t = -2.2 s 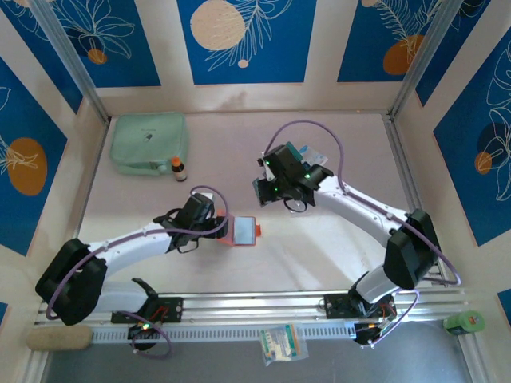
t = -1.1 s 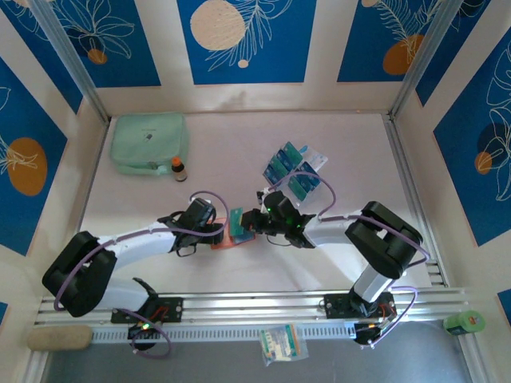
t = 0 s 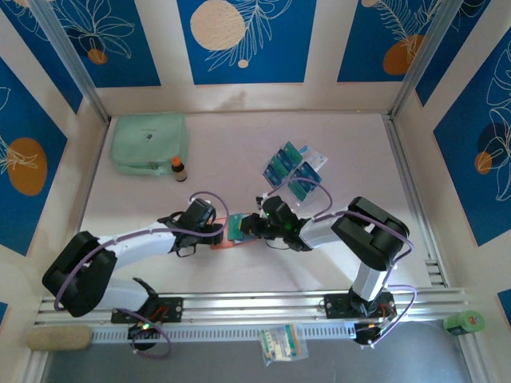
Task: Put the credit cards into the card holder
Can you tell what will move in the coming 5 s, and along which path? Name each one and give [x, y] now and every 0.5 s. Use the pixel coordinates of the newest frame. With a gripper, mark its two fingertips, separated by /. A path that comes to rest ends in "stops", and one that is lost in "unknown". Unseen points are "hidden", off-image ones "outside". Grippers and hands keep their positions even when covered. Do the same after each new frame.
green credit card: [236, 227] [234, 229] [231, 231] [229, 232] [231, 232] [234, 233] [233, 233] [227, 235] stops
robot's left gripper: [195, 230]/[216, 232] [195, 230]/[216, 232] [195, 230]/[216, 232] [191, 229]/[213, 228] [185, 229]/[207, 226] stops
robot's right gripper: [241, 225]/[241, 225] [239, 228]/[239, 228] [236, 229]/[236, 230] [230, 229]/[236, 230] [233, 229]/[240, 230] [240, 228]/[248, 228] [235, 224]/[240, 224] [226, 227]/[230, 227] [234, 222]/[237, 223] [235, 231]/[236, 231] [231, 235]/[232, 235]

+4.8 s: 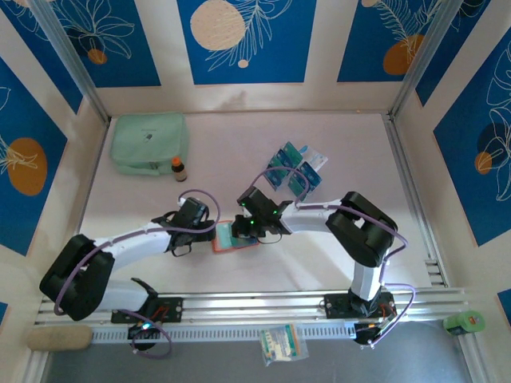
robot's left gripper: [187, 231]/[208, 229] [187, 230]/[208, 229] [187, 229]/[208, 226] [185, 234]/[207, 231] [185, 234]/[207, 230] [185, 234]/[206, 230] [185, 233]/[206, 230] [185, 233]/[206, 230] [185, 233]/[207, 230] [185, 229]/[206, 225] [189, 213]/[211, 210]
robot's right gripper: [235, 233]/[236, 233] [229, 235]/[230, 235] [229, 235]/[230, 235] [232, 231]/[232, 231] [232, 228]/[232, 228] [227, 230]/[227, 230] [227, 226]/[227, 226] [231, 233]/[231, 233] [228, 234]/[228, 234] [228, 230]/[229, 230] [242, 221]/[247, 222]

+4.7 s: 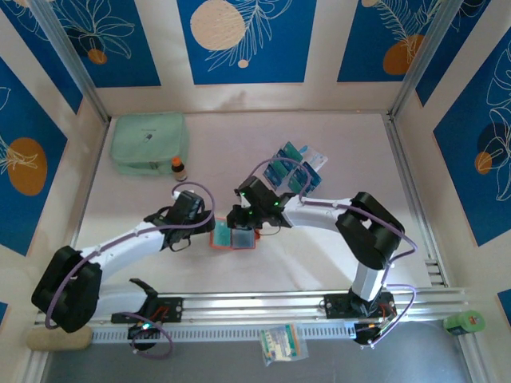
robot's left gripper: [186, 223]/[208, 219] [198, 212]/[219, 208] [216, 218]/[237, 217] [213, 227]/[234, 226] [212, 228]/[234, 228] [212, 230]/[232, 230] [214, 229]/[231, 230] [214, 229]/[231, 230] [214, 229]/[231, 230] [210, 225]/[231, 226] [194, 217]/[217, 215]
robot's right gripper: [230, 223]/[231, 224] [250, 219]/[254, 219] [247, 215]/[249, 216] [246, 221]/[247, 222] [242, 224]/[243, 225] [240, 224]/[241, 224] [240, 218]/[244, 219] [244, 224]/[250, 226] [241, 225]/[247, 226] [239, 221]/[245, 223] [223, 216]/[231, 219]

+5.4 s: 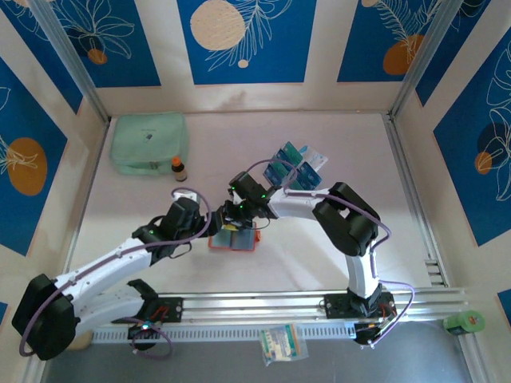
red card holder: [232, 235] [235, 235] [237, 235] [240, 235] stops
green credit card: [222, 234] [224, 232] [226, 231] [229, 230] [231, 231] stops
robot's left gripper: [193, 220]/[216, 218] [201, 219]/[222, 216] [200, 230]/[221, 228] [203, 222]/[225, 220] [206, 220]/[228, 219] [206, 222]/[228, 222] [207, 219]/[230, 219] stops
robot's right gripper: [217, 223]/[226, 225] [224, 221]/[233, 224] [233, 211]/[241, 214] [258, 230]/[270, 231] [265, 242]/[273, 242] [268, 233]/[275, 233] [281, 184]/[297, 184] [291, 184]/[301, 182] [294, 185]/[302, 181] [297, 186]/[300, 184] [295, 181]/[295, 181]

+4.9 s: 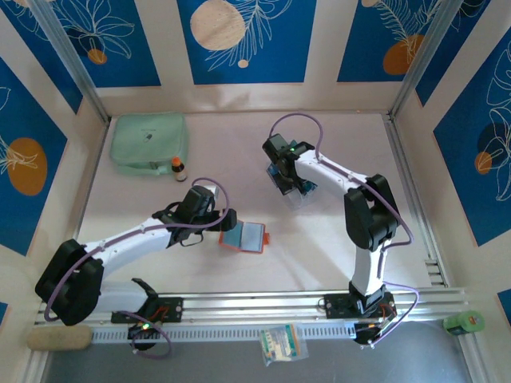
green credit card: [295, 184] [282, 176] [273, 214] [263, 219] [252, 224] [248, 226] [245, 227] [243, 230] [243, 232] [241, 234] [238, 236]
robot's left gripper: [208, 217]/[232, 217] [207, 217]/[233, 219] [206, 222]/[232, 226] [203, 223]/[230, 228] [197, 228]/[224, 231] stops
robot's right gripper: [295, 183]/[295, 183] [286, 172]/[287, 172] [276, 211]/[277, 211] [268, 216]/[268, 216] [256, 222]/[256, 222] [251, 224]/[251, 224] [250, 224]/[250, 224] [248, 226]/[249, 226] [247, 228]/[248, 228] [247, 231]/[248, 231] [245, 233]/[245, 233]

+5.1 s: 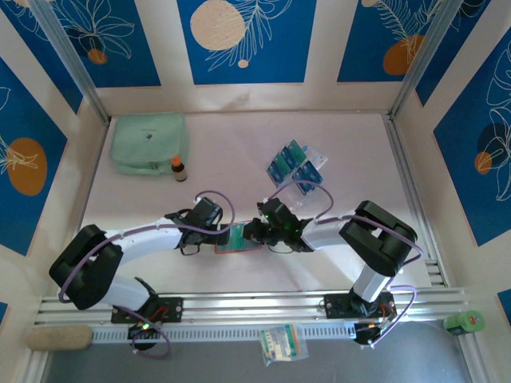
green credit card: [237, 236] [237, 237] [238, 236] [234, 237] [232, 236] [231, 237] [228, 237] stops
robot's left gripper: [195, 231]/[223, 234] [192, 230]/[220, 233] [190, 232]/[218, 234] [190, 231]/[218, 234] [190, 229]/[218, 229] [185, 235]/[213, 234] [186, 235]/[213, 234] [187, 229]/[215, 227] [180, 232]/[208, 227] [179, 238]/[206, 234] [178, 238]/[206, 234]
robot's right gripper: [244, 233]/[244, 233] [244, 233]/[244, 233] [245, 233]/[245, 233] [240, 234]/[240, 234] [239, 230]/[245, 231] [240, 235]/[242, 235] [231, 236]/[232, 236] [237, 225]/[239, 225] [239, 235]/[241, 235] [234, 235]/[236, 235] [235, 236]/[237, 236]

